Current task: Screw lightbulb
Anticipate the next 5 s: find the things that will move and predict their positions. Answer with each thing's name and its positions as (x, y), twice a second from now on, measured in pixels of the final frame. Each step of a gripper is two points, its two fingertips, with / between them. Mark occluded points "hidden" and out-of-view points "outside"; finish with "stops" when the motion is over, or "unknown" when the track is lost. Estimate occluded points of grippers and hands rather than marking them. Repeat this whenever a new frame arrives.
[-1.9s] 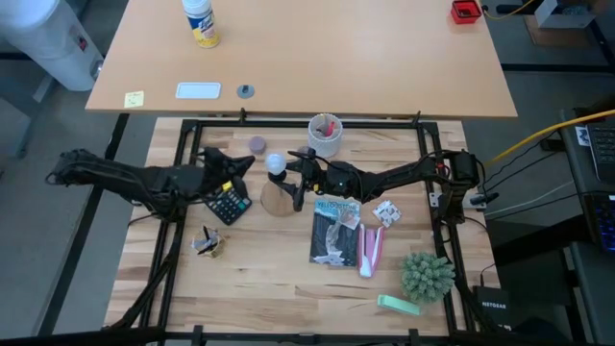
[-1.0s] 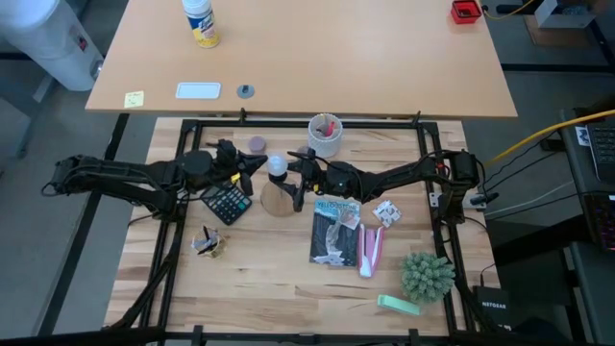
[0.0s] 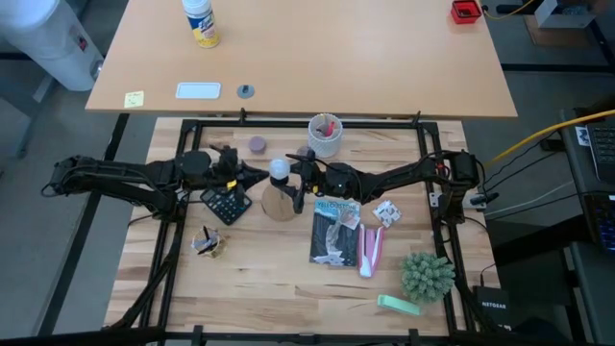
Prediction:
robot's left gripper: (269, 173)/(269, 173) (270, 170)/(270, 170) (265, 152)/(265, 152) (265, 152)/(265, 152) (266, 162)/(266, 162) (267, 171)/(267, 171) (267, 181)/(267, 182) (268, 172)/(268, 172) (267, 167)/(267, 168) stops

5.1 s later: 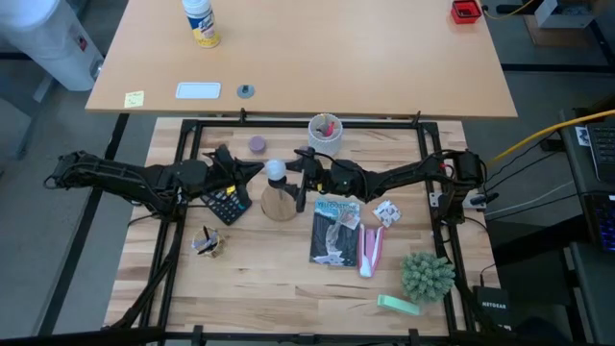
white lightbulb: (275, 170) (277, 168) (276, 167) (278, 170) (278, 167) (278, 164) (278, 164) (277, 164) (279, 163) (281, 155) (282, 154)
lamp with round wooden base and black socket: (279, 198) (280, 198) (280, 198) (280, 198) (280, 197) (281, 196) (281, 193) (282, 193) (282, 193) (284, 187) (284, 185)
robot's left gripper: (264, 164)/(264, 164) (266, 171)/(266, 171) (265, 160)/(265, 160) (269, 160)/(269, 161) (272, 170)/(272, 170) (272, 174)/(272, 174) (270, 172)/(270, 172) (264, 152)/(264, 152) (269, 158)/(269, 158) (272, 168)/(272, 168) (267, 151)/(267, 151)
robot's right gripper: (273, 182)/(277, 166) (274, 177)/(280, 162) (275, 177)/(280, 162) (274, 178)/(279, 163) (274, 179)/(279, 164) (274, 178)/(280, 163) (281, 178)/(286, 163) (282, 173)/(288, 158) (282, 169)/(289, 154) (285, 163)/(293, 148) (284, 164)/(293, 149)

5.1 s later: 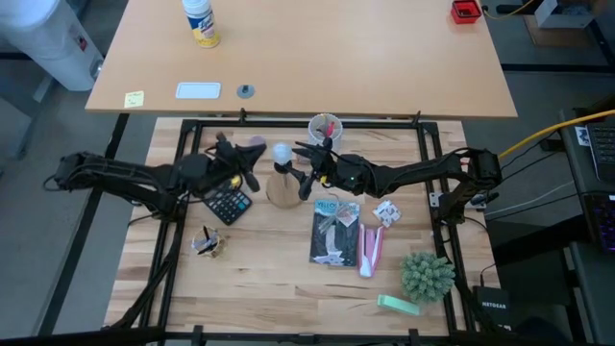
robot's left gripper: (266, 146)/(266, 146) (272, 143)/(272, 143) (274, 149)/(274, 149) (276, 153)/(276, 153) (275, 146)/(275, 146) (268, 132)/(268, 132) (271, 132)/(271, 132) (277, 139)/(277, 139) (278, 143)/(278, 143) (280, 146)/(280, 146) (281, 149)/(281, 149)
robot's right gripper: (284, 164)/(293, 149) (285, 162)/(294, 148) (286, 160)/(296, 146) (288, 156)/(298, 143) (288, 158)/(297, 144) (287, 159)/(297, 145) (291, 156)/(300, 142) (292, 148)/(302, 135) (293, 147)/(303, 134) (298, 140)/(309, 128) (298, 140)/(309, 128)

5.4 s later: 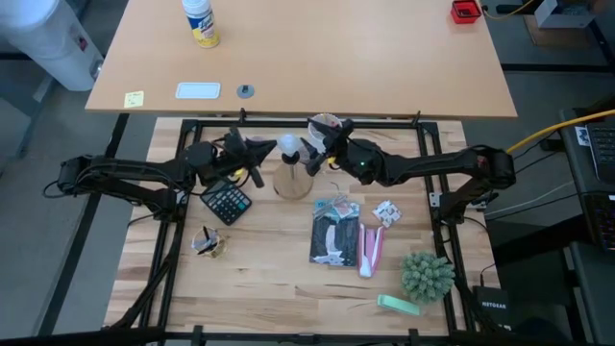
robot's left gripper: (277, 142)/(277, 142) (271, 131)/(271, 131) (277, 136)/(277, 136) (280, 142)/(280, 142) (282, 147)/(282, 147) (275, 129)/(275, 129) (277, 134)/(277, 134) (279, 139)/(279, 139) (283, 148)/(283, 148) (275, 126)/(275, 126) (282, 129)/(282, 129)
robot's right gripper: (301, 137)/(313, 125) (297, 152)/(307, 138) (295, 149)/(305, 136) (299, 141)/(310, 129) (300, 138)/(311, 126) (301, 144)/(312, 130) stops

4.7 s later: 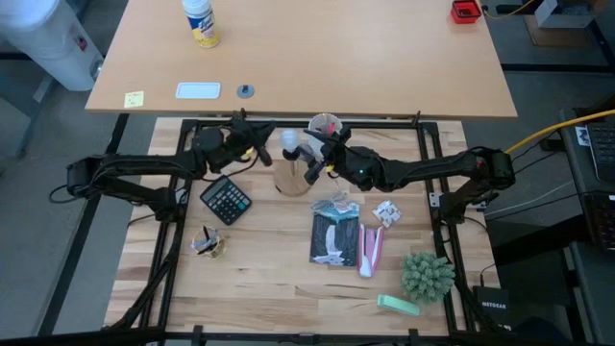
robot's left gripper: (277, 123)/(277, 123) (283, 132)/(283, 132) (285, 136)/(285, 136) (286, 139)/(286, 139) (286, 141)/(286, 141) (284, 140)/(284, 140) (278, 131)/(278, 131) (277, 129)/(277, 129) (282, 136)/(282, 136) (283, 138)/(283, 138) (285, 143)/(285, 143)

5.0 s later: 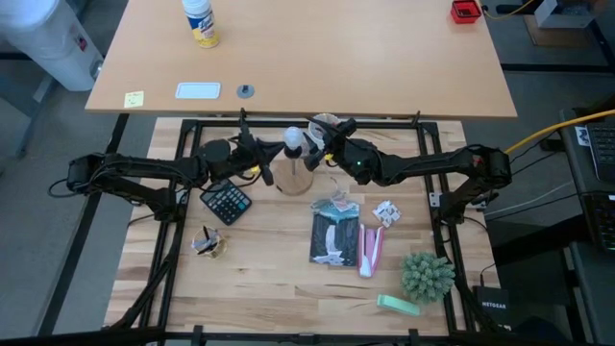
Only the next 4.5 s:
robot's right gripper: (302, 135)/(315, 124) (300, 134)/(312, 122) (300, 134)/(311, 122) (300, 136)/(312, 124) (300, 136)/(312, 124) (300, 138)/(311, 126) (300, 137)/(312, 125) (301, 140)/(313, 128) (295, 151)/(303, 138) (291, 155)/(298, 141)

